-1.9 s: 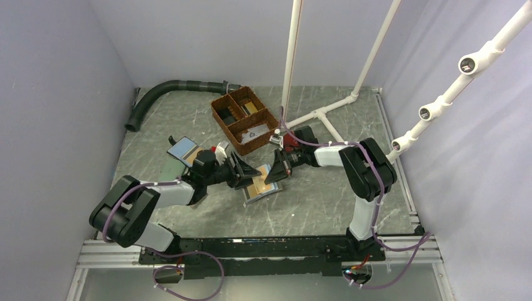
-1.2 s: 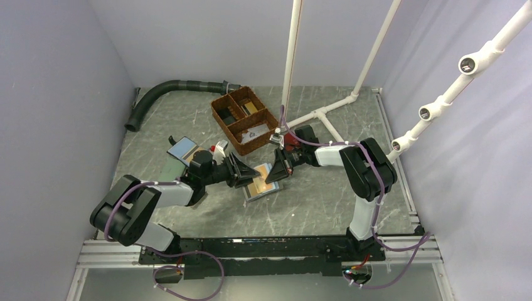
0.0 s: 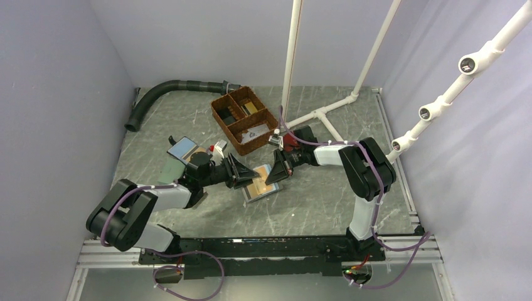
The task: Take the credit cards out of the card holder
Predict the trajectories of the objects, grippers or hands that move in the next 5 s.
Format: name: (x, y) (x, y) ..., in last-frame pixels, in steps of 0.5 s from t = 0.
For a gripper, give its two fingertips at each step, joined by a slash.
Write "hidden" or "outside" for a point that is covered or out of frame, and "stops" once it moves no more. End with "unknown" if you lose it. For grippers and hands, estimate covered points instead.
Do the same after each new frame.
orange credit card: (261, 180) (260, 181) (256, 186) (253, 192) (247, 187) (243, 180) (241, 178) (241, 167) (238, 155) (238, 148) (239, 145)
robot's left gripper: (256, 179)/(259, 174) (257, 179)/(257, 179) (254, 187)/(254, 187) (250, 191)/(250, 191) (242, 186)/(242, 186) (239, 179)/(239, 179) (237, 175)/(237, 175) (237, 164)/(237, 164) (236, 148)/(236, 148) (232, 147)/(232, 147) (237, 145)/(237, 145)
robot's right gripper: (265, 183)/(265, 183) (266, 184)/(266, 184) (265, 190)/(265, 190) (266, 192)/(266, 192) (269, 192)/(271, 192) (276, 186)/(279, 182) (279, 176)/(281, 170) (276, 170)/(277, 162) (266, 145)/(265, 130) (254, 154)/(250, 140) (245, 148)/(243, 144)

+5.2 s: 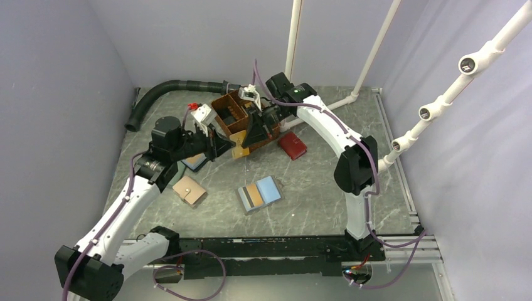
orange credit card: (239, 145) (246, 129) (247, 104) (244, 88) hidden (245, 107) hidden hidden (249, 107) stops
robot's left gripper: (235, 143)/(236, 143) (207, 134)/(227, 141) (201, 139)/(221, 135) (202, 141)/(220, 132) (205, 140)/(221, 131) (204, 143)/(220, 133) (203, 159)/(217, 149) (205, 169)/(217, 158) (214, 188)/(226, 177) (220, 194)/(234, 183) (226, 196)/(238, 185)
robot's right gripper: (241, 146)/(241, 146) (249, 132)/(249, 132) (250, 106)/(250, 106) (248, 92)/(248, 92) (251, 99)/(251, 99) (250, 105)/(253, 103) (241, 113)/(244, 109) (251, 157)/(252, 150) (265, 191)/(264, 177) (270, 200)/(268, 187) (270, 202)/(268, 190)

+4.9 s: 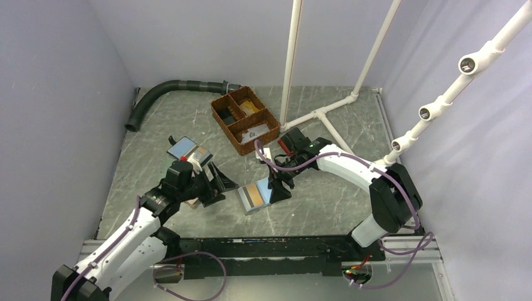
robot's left gripper: (225, 196)/(237, 185) (232, 196)/(241, 187) (237, 196)/(245, 188) (240, 194)/(247, 187) (240, 197)/(247, 190) stops
robot's right gripper: (270, 202)/(268, 189) (269, 201)/(268, 190) (266, 194)/(266, 193) (262, 196)/(262, 196) (257, 197)/(257, 197) stops

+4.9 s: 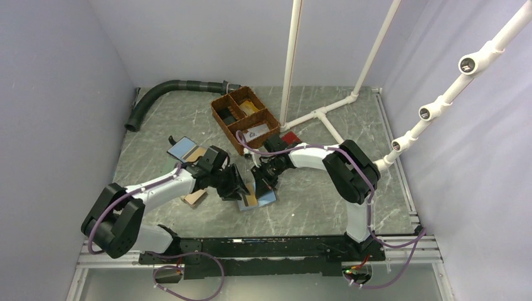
open grey and blue card holder: (256, 195) (256, 195) (256, 195) (256, 195) (256, 195) (257, 192) (258, 189) (260, 188) (261, 187) (261, 184) (261, 180)
orange card with black stripe: (250, 195) (250, 195) (250, 195) (250, 195) (250, 194) (251, 192) (252, 189) (254, 188) (254, 188) (254, 185) (254, 180)
robot's left gripper: (241, 198)/(249, 193) (240, 194)/(249, 190) (243, 193)/(250, 189) (239, 196)/(248, 191) (246, 193)/(247, 192) (245, 193)/(245, 193) (247, 188)/(247, 188) (249, 189)/(249, 189) (250, 188)/(250, 188) (249, 186)/(249, 186) (250, 181)/(250, 181)
robot's right gripper: (256, 197)/(256, 197) (256, 197)/(256, 197) (256, 197)/(256, 197) (256, 197)/(256, 197) (256, 197)/(256, 197) (257, 187)/(257, 186) (256, 187)/(257, 185) (257, 184)/(259, 182) (257, 185)/(260, 183) (256, 185)/(259, 183) (257, 180)/(258, 180)

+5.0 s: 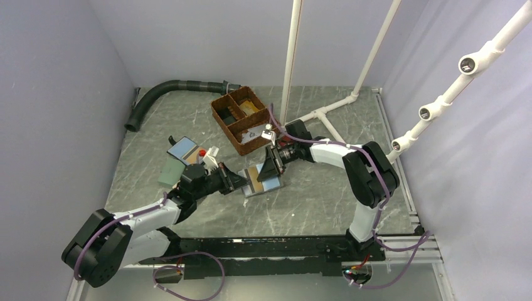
orange card with black stripe: (254, 180) (254, 179) (255, 181) (254, 184) (254, 186) (255, 186) (256, 186) (257, 187) (259, 186) (263, 184) (264, 185)
robot's left gripper: (250, 181)/(250, 181) (250, 180)/(250, 180) (250, 182)/(250, 182) (249, 186)/(250, 186) (246, 192)/(247, 191) (247, 190)/(247, 190) (246, 189)/(246, 189) (242, 192)/(244, 191) (244, 192)/(247, 189) (246, 188)/(248, 186) (254, 186)/(258, 183)
robot's right gripper: (257, 180)/(258, 180) (257, 178)/(258, 178) (258, 181)/(258, 181) (258, 183)/(258, 183) (258, 185)/(258, 185) (260, 185)/(260, 185) (261, 185)/(261, 185) (263, 185)/(263, 185) (265, 186)/(265, 186) (272, 183)/(272, 183) (268, 185)/(268, 185)

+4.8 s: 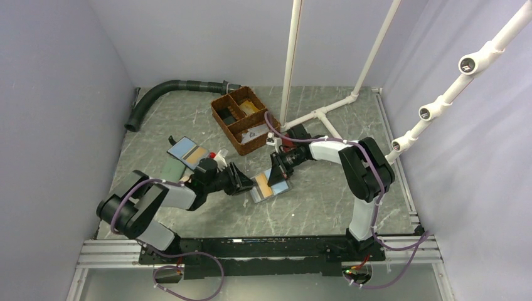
robot's right gripper: (268, 185)/(268, 185) (272, 184)/(272, 184) (276, 182)/(276, 182) (278, 177)/(278, 177) (273, 180)/(274, 180) (273, 181)/(276, 180) (270, 181)/(276, 180) (266, 184)/(272, 183) (264, 183)/(271, 183) (265, 183)/(268, 184) (269, 183)/(270, 183)

